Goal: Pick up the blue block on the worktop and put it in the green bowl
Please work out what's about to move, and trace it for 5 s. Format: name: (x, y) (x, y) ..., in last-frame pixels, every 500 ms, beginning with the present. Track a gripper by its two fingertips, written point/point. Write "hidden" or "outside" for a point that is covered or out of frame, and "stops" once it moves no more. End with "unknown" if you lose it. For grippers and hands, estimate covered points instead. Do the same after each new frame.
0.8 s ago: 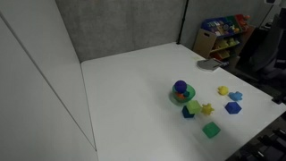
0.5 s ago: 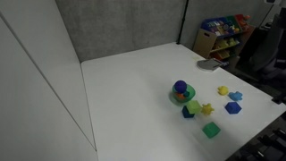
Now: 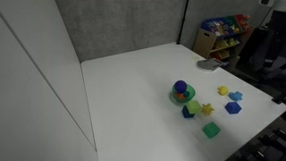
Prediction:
blue block: (233, 108) (233, 108) (233, 108) (233, 108) (233, 108) (233, 108) (233, 108) (234, 107) (224, 97) (215, 87) (200, 82)
gripper: (274, 54)/(267, 67) (256, 61)/(246, 70) (252, 70)/(239, 76) (250, 77)/(237, 81) (251, 84)/(237, 87) (247, 95)/(233, 97) (246, 104)/(232, 105) (242, 109)/(232, 110) (234, 101)/(228, 102) (222, 88)/(216, 89) (204, 83)/(198, 84)

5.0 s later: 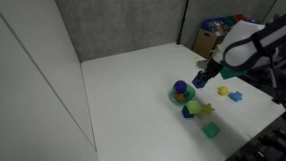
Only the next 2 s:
blue block: (200, 82) (192, 85) (189, 93) stops
gripper: (204, 83)/(198, 84) (197, 85)/(190, 87) (201, 81)/(190, 84) (213, 71)/(201, 73) (233, 59)/(220, 61)

